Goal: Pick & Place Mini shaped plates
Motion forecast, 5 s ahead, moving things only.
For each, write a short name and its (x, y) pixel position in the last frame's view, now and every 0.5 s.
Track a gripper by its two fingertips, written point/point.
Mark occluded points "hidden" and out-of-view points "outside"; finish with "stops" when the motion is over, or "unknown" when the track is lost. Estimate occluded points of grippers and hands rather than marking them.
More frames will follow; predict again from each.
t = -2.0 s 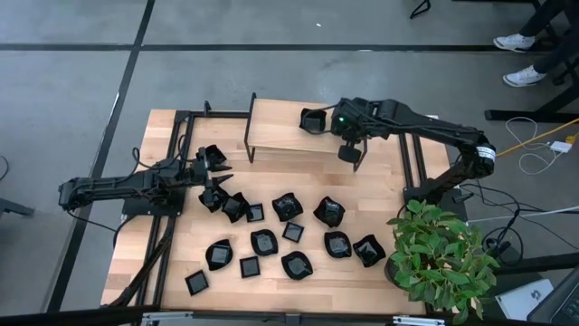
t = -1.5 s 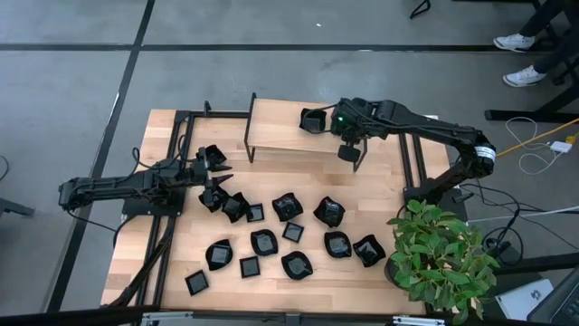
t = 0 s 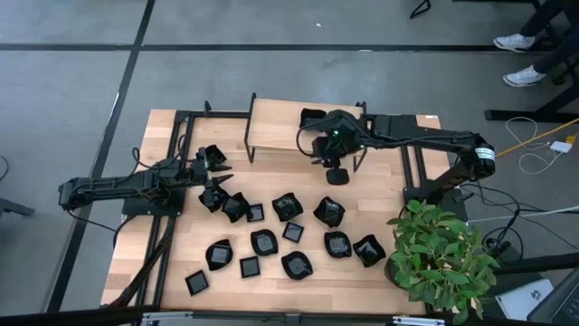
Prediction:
robot's right gripper: (311, 160)/(311, 155) (308, 181)/(306, 174) (307, 196)/(303, 184) (307, 200)/(303, 189) (308, 211)/(303, 200) (309, 221)/(303, 209) (313, 237)/(306, 225) (302, 234)/(296, 223) (299, 228)/(293, 217) stops

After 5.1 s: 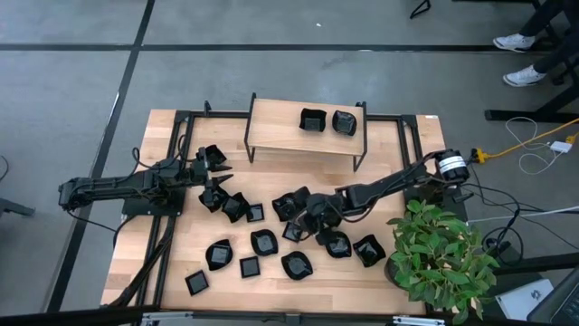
black leaf-shaped plate: (287, 206) (287, 206) (287, 206) (287, 206) (282, 204) (285, 177) (321, 143) (357, 109) (350, 118) (346, 120) (346, 121)
robot's right gripper: (295, 226)/(290, 216) (296, 219)/(293, 213) (295, 217)/(293, 213) (294, 215)/(293, 215) (290, 212)/(289, 212) (290, 185)/(290, 185) (313, 149)/(313, 149) (335, 124)/(335, 124) (342, 131)/(342, 131) (341, 131)/(344, 127) (342, 134)/(346, 127)

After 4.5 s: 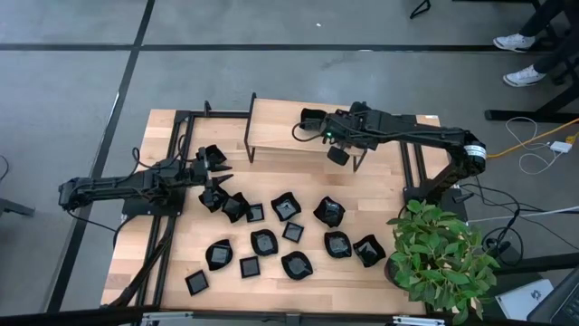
robot's right gripper: (341, 131)/(344, 127) (342, 134)/(346, 127) (337, 144)/(338, 141) (313, 169)/(313, 168) (304, 195)/(302, 191) (301, 210)/(296, 200) (301, 240)/(295, 233) (300, 243)/(294, 236) (293, 235)/(288, 228) (287, 225)/(283, 217) (289, 218)/(285, 210)

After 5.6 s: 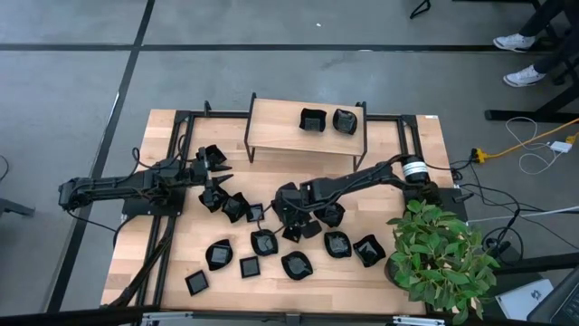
black wavy plate: (286, 206) (288, 205) (284, 190) (278, 183) (276, 165) (294, 117) (307, 108) (310, 112) stops
robot's right gripper: (290, 219)/(287, 213) (291, 214)/(290, 214) (290, 205)/(290, 205) (287, 199)/(287, 199) (278, 178)/(278, 177) (294, 124)/(294, 124) (309, 116)/(309, 116) (313, 118)/(314, 117) (313, 119)/(314, 116) (304, 134)/(304, 131) (298, 138)/(298, 135)

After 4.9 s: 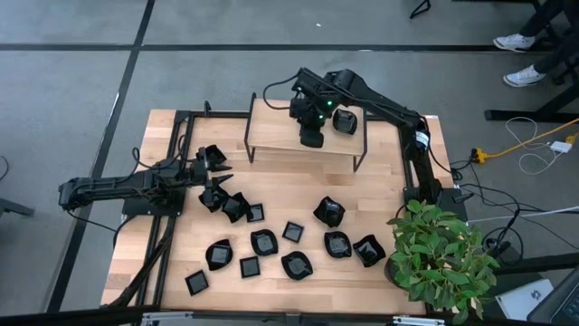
robot's right gripper: (301, 134)/(301, 131) (288, 147)/(288, 144) (284, 177)/(282, 174) (292, 189)/(290, 186) (297, 190)/(295, 187) (307, 195)/(307, 195) (310, 210)/(309, 208) (306, 216)/(305, 214) (306, 222)/(301, 215) (303, 221)/(298, 214) (302, 233)/(296, 227)

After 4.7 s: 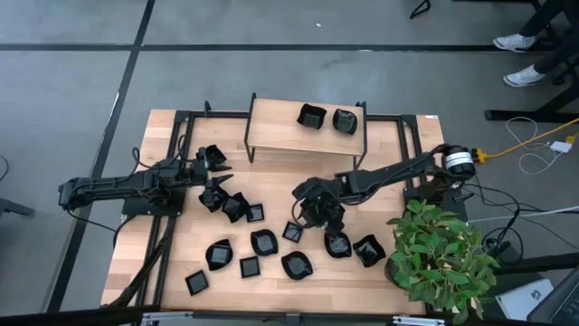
small black square plate: (293, 232) (293, 232) (293, 231) (292, 231) (291, 230) (292, 227) (292, 218) (286, 194) (273, 159) (269, 123) (275, 120)
robot's right gripper: (302, 224)/(296, 218) (302, 234)/(296, 229) (299, 236)/(294, 231) (301, 235)/(295, 229) (297, 232)/(296, 230) (298, 229)/(298, 229) (298, 219)/(298, 218) (300, 202)/(300, 201) (281, 162)/(281, 161) (277, 127)/(277, 126) (282, 123)/(282, 123)

